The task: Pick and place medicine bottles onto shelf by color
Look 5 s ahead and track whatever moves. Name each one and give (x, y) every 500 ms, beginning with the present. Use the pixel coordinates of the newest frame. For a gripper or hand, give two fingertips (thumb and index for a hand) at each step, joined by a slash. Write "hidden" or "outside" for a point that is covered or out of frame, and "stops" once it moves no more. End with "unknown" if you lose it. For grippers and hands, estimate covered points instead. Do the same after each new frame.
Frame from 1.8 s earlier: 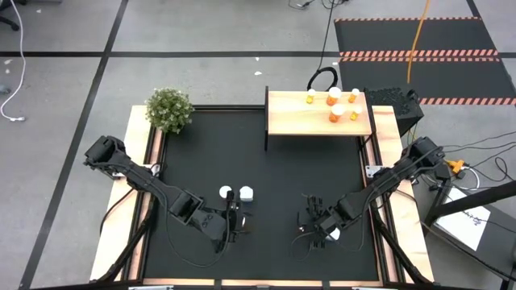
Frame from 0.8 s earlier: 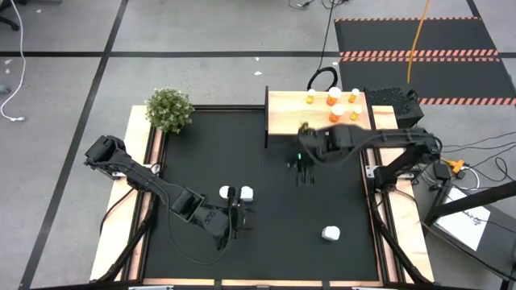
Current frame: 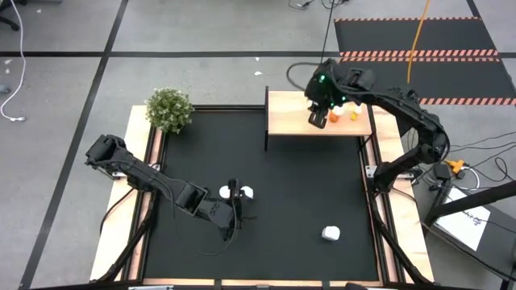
left gripper: (257, 216)/(256, 218) (257, 216)/(256, 218) (256, 216)/(256, 218) (256, 216)/(256, 218) (256, 216)/(256, 218) (256, 217)/(256, 219) (256, 217)/(255, 219) (255, 217)/(255, 219) (255, 217)/(254, 219) (246, 209)/(243, 227) (242, 213)/(240, 237)
right gripper: (310, 101)/(313, 106) (311, 101)/(315, 106) (312, 101)/(316, 106) (310, 105)/(314, 110) (309, 108)/(314, 113) (308, 108)/(314, 114) (311, 104)/(311, 114) (315, 107)/(312, 123) (320, 147)/(316, 166) (302, 167)/(302, 183) (298, 168)/(299, 185)

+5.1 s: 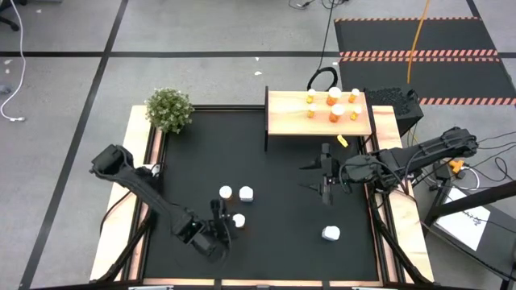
large orange pill bottle: (239, 222) (239, 222) hidden (240, 218) (240, 218) (240, 219) (244, 221) (255, 200) (267, 139) (276, 102) (282, 85)
left gripper: (241, 215)/(239, 239) (247, 212)/(244, 235) (249, 211)/(244, 231) (248, 213)/(242, 228) (248, 215)/(242, 227) (248, 215)/(242, 228) (251, 218)/(246, 230) (261, 196)/(257, 208) (272, 134)/(270, 147) (278, 97)/(277, 110) (285, 80)/(285, 93)

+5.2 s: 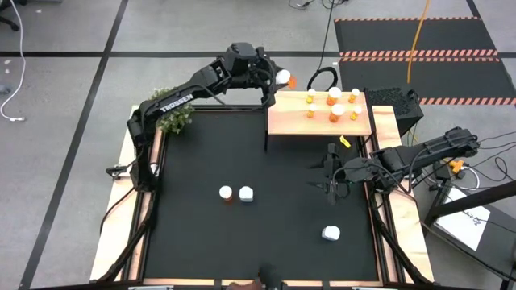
large orange pill bottle: (285, 79) (289, 86) (290, 91) (289, 94) (289, 94) (290, 96) (298, 94) stops
left gripper: (289, 73)/(288, 86) (292, 80)/(291, 93) (293, 85)/(292, 97) (292, 89)/(291, 100) (292, 89)/(290, 101) (293, 91)/(292, 102) (294, 86)/(294, 102) (297, 84)/(296, 102) (299, 83)/(299, 99) (301, 85)/(302, 99) (302, 88)/(303, 100)
operator's hand: (263, 288)/(259, 279) (270, 278)/(266, 267) (273, 272)/(269, 260) (274, 270)/(270, 257) (274, 269)/(270, 256) (276, 268)/(272, 255) (277, 267)/(273, 253) (279, 271)/(275, 258) (281, 268)/(277, 255) stops

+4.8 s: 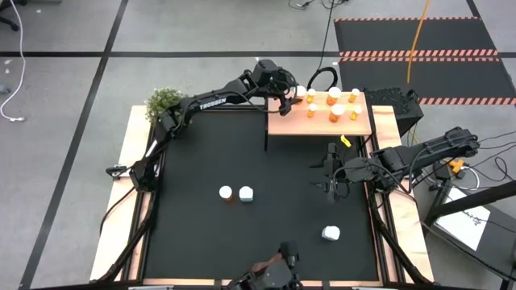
left gripper: (302, 87)/(303, 101) (302, 90)/(303, 99) (300, 90)/(300, 100) (299, 90)/(299, 100) (298, 90)/(298, 100) (298, 88)/(298, 101) (288, 81)/(289, 97) (269, 126)/(269, 145) (246, 163)/(246, 186) (230, 180)/(226, 206) (226, 185)/(219, 210)
right gripper: (309, 167)/(310, 182) (309, 167)/(310, 182) (309, 167)/(310, 182) (309, 167)/(310, 182) (309, 167)/(310, 182) (309, 167)/(310, 182) (310, 168)/(310, 184) (317, 170)/(318, 186) (320, 171)/(322, 188) (313, 173)/(316, 191) (307, 177)/(308, 194)
operator's hand: (284, 267)/(281, 254) (284, 269)/(281, 257) (279, 270)/(274, 258) (279, 270)/(275, 257) (280, 270)/(276, 257) (279, 269)/(275, 256) (264, 285)/(260, 273) outside outside outside outside

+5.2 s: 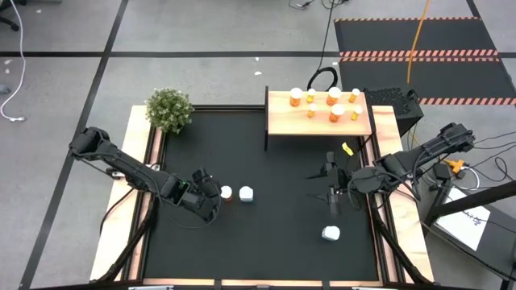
large orange pill bottle: (227, 194) (227, 194) (227, 194) (227, 194) (227, 194) (228, 195) (228, 193) (231, 182) (243, 159) (263, 135) (284, 116)
left gripper: (226, 185)/(218, 210) (229, 186)/(223, 210) (233, 186)/(227, 209) (235, 189)/(229, 207) (235, 192)/(230, 205) (235, 192)/(230, 204) (235, 190)/(230, 202) (237, 179)/(233, 191) (248, 155)/(246, 167) (268, 130)/(266, 143) (287, 109)/(285, 123)
right gripper: (306, 178)/(306, 195) (306, 178)/(306, 195) (306, 178)/(306, 195) (306, 178)/(306, 195) (306, 178)/(306, 195) (306, 178)/(306, 195) (306, 178)/(306, 195) (306, 178)/(306, 195) (310, 174)/(311, 191) (323, 158)/(325, 175) (327, 150)/(328, 167)

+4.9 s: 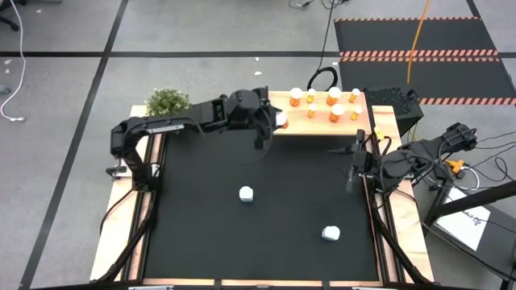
large orange pill bottle: (281, 120) (290, 106) (292, 106) (295, 109) (296, 110) stops
left gripper: (285, 113)/(282, 127) (295, 101)/(291, 114) (298, 101)/(294, 113) (300, 104)/(296, 116) (301, 105)/(297, 117) (303, 106)/(298, 119) (301, 105)/(296, 123) (286, 120)/(283, 141) (275, 168)/(273, 184) (269, 190)/(268, 204) (267, 194)/(267, 208)
right gripper: (327, 151)/(328, 168) (328, 147)/(327, 162) (329, 145)/(327, 157) (329, 143)/(327, 152) (329, 143)/(327, 151) (329, 143)/(327, 151) (329, 144)/(326, 151) (327, 151)/(324, 159) (318, 179)/(317, 186) (320, 199)/(319, 208) (328, 213)/(327, 225)

